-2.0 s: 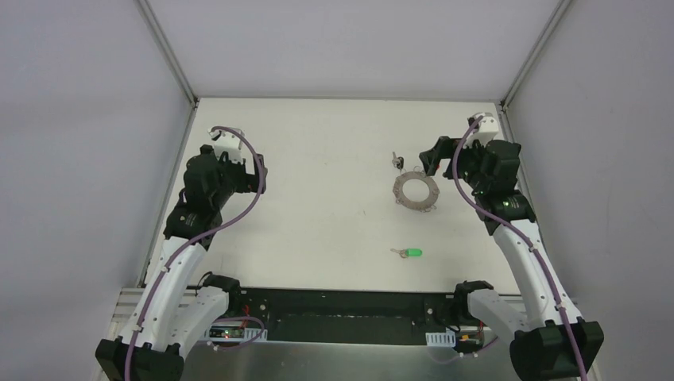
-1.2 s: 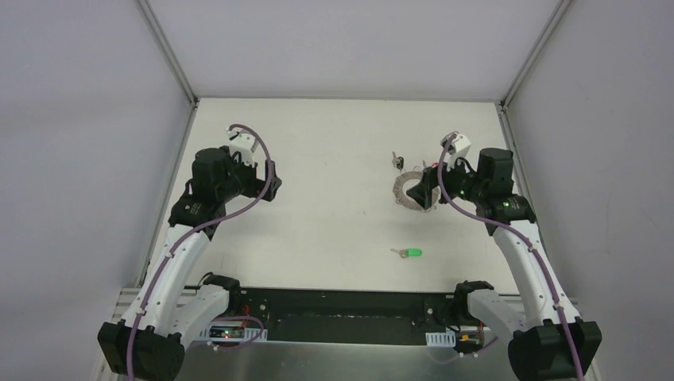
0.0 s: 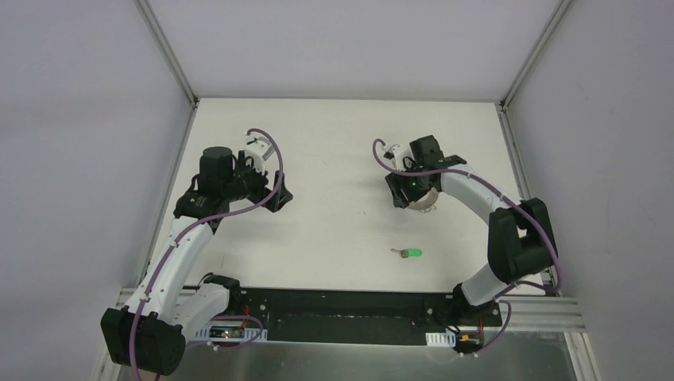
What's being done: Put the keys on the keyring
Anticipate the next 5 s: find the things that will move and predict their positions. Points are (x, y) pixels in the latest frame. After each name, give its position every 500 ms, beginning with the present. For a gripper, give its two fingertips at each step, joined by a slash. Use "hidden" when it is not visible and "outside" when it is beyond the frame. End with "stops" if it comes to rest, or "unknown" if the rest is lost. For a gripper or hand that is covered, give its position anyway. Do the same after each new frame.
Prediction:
large metal keyring disc with attached keys: (415, 189) (415, 189) (415, 189) (415, 189) (415, 190) (412, 191) (406, 193) (403, 199) stops
robot's left gripper: (267, 179)/(292, 195) (269, 183)/(293, 198) (269, 184)/(293, 198) (270, 184)/(293, 199) (270, 184)/(293, 199) (270, 184)/(293, 199) (275, 180)/(298, 196) (279, 180)/(301, 198) stops
robot's right gripper: (396, 204)/(408, 196) (421, 197)/(431, 192) (426, 201)/(431, 199) (425, 207)/(430, 205) (428, 209)/(428, 209) (427, 206)/(427, 206) (420, 202)/(420, 202) (419, 217)/(421, 215) (426, 190)/(435, 187) (428, 200)/(436, 196) (427, 203)/(434, 197)

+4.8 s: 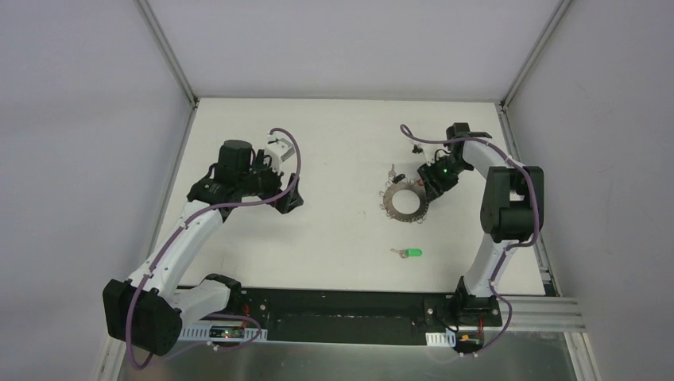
large metal keyring disc with attached keys: (405, 200) (405, 200) (403, 200) (395, 194) (383, 190) (361, 206) (354, 204) (350, 209) (353, 211) (353, 213) (351, 216)
robot's left gripper: (281, 182)/(303, 200) (283, 184)/(304, 202) (284, 185)/(305, 203) (287, 170)/(307, 190) (314, 152)/(329, 173) (333, 155)/(340, 170) (342, 179)/(345, 189) (350, 184)/(351, 189) (353, 184)/(354, 186) (353, 187)/(354, 188) (356, 193)/(356, 193)
robot's right gripper: (428, 201)/(435, 195) (428, 203)/(431, 200) (428, 204)/(428, 204) (416, 185)/(416, 185) (380, 161)/(380, 161) (357, 178)/(357, 178) (354, 186)/(354, 186) (353, 184)/(353, 184) (351, 182)/(351, 182) (352, 183)/(352, 183) (356, 182)/(356, 174)

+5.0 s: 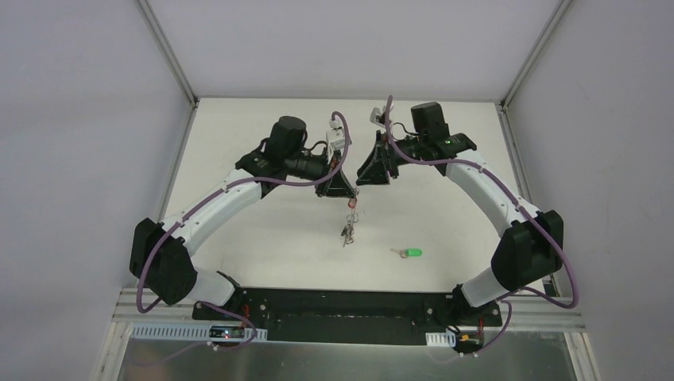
large metal keyring disc with attached keys: (351, 216) (354, 207) (358, 201) (357, 201) (360, 199) (361, 200) (364, 197) (365, 192) (366, 189) (362, 203) (373, 197)
robot's left gripper: (356, 193)/(357, 193) (360, 181)/(360, 182) (361, 179)/(361, 179) (361, 178)/(361, 178) (361, 178)/(361, 179) (361, 179)/(362, 179) (350, 175)/(353, 181) (337, 170)/(344, 181) (335, 163)/(345, 172) (336, 161)/(347, 174) (331, 169)/(341, 185)
robot's right gripper: (357, 182)/(357, 175) (362, 178)/(362, 172) (362, 177)/(362, 174) (362, 177)/(362, 175) (361, 177)/(361, 176) (360, 177)/(360, 177) (363, 177)/(363, 177) (371, 172)/(371, 172) (372, 169)/(372, 169) (367, 185)/(367, 185) (376, 180)/(376, 180)

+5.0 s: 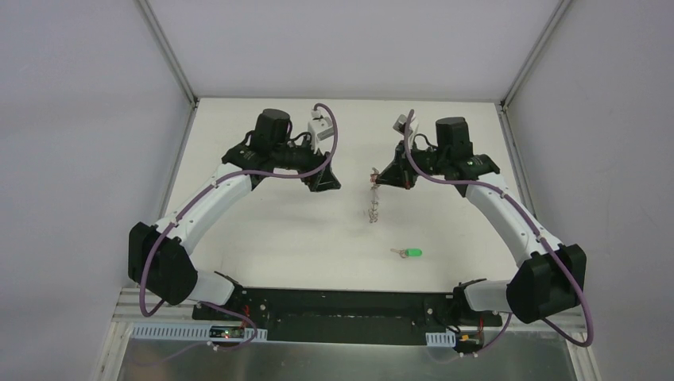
large metal keyring disc with attached keys: (374, 196) (363, 209) (365, 210) (365, 212) (364, 211) (365, 209) (366, 211) (367, 211) (369, 205) (395, 179) (419, 172)
robot's left gripper: (332, 168)/(341, 184) (353, 173)/(355, 183) (366, 183)/(367, 187) (370, 187)/(370, 190) (370, 189)/(371, 189) (370, 188)/(370, 189) (370, 189)/(370, 189) (370, 189)/(370, 189) (364, 180)/(368, 190) (349, 190)/(357, 205) (372, 221)/(383, 234)
robot's right gripper: (376, 180)/(376, 180) (373, 186)/(373, 186) (371, 188)/(371, 188) (371, 188)/(371, 188) (372, 188)/(372, 188) (371, 187)/(371, 187) (370, 188)/(370, 188) (370, 188)/(370, 188) (377, 182)/(377, 182) (406, 159)/(406, 159) (436, 152)/(436, 152)

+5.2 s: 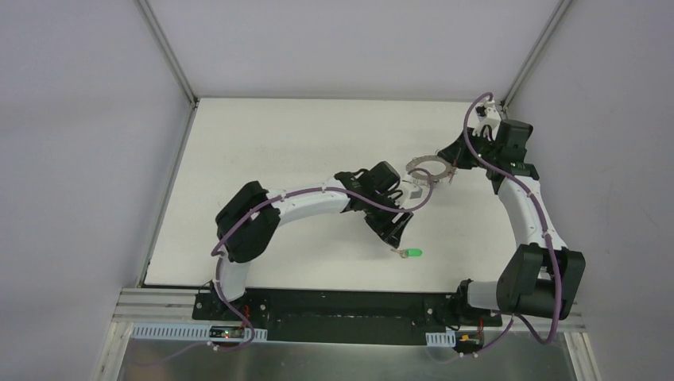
large metal keyring disc with attached keys: (430, 169) (430, 170) (430, 171) (429, 172) (427, 173) (427, 173) (427, 173) (426, 173) (420, 176) (394, 187) (362, 203)
key with green tag: (408, 253) (408, 253) (408, 253) (408, 253) (408, 253) (408, 253) (408, 253) (404, 248) (383, 221) (352, 190) (343, 190)
robot's left gripper: (387, 232)/(398, 245) (399, 237)/(408, 246) (400, 246)/(408, 254) (403, 249)/(410, 255) (404, 251)/(408, 255) (406, 252)/(408, 255) (406, 253)/(407, 254) (404, 252)/(405, 252) (386, 212)/(387, 213) (353, 179)/(353, 180) (343, 180)/(343, 181)
robot's right gripper: (439, 153)/(439, 153) (440, 153)/(440, 153) (439, 155)/(439, 155) (440, 155)/(440, 155) (439, 156)/(439, 156) (438, 156)/(438, 156) (439, 156)/(439, 156) (439, 156)/(439, 156) (435, 157)/(435, 157) (399, 172)/(399, 172) (367, 178)/(367, 178)

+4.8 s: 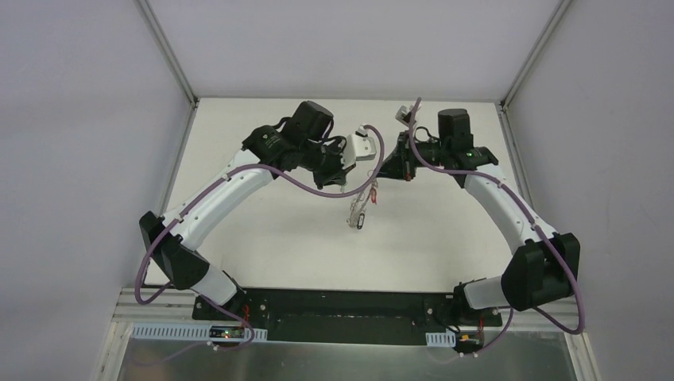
key with green tag: (342, 188) (345, 193) (352, 195) stops
robot's left gripper: (345, 181)/(345, 182) (345, 184)/(346, 185) (356, 185)/(357, 186) (357, 187)/(357, 188) (357, 185)/(357, 185) (353, 183)/(353, 183) (358, 188)/(359, 188) stops
robot's right gripper: (374, 173)/(374, 173) (364, 186)/(364, 186) stops

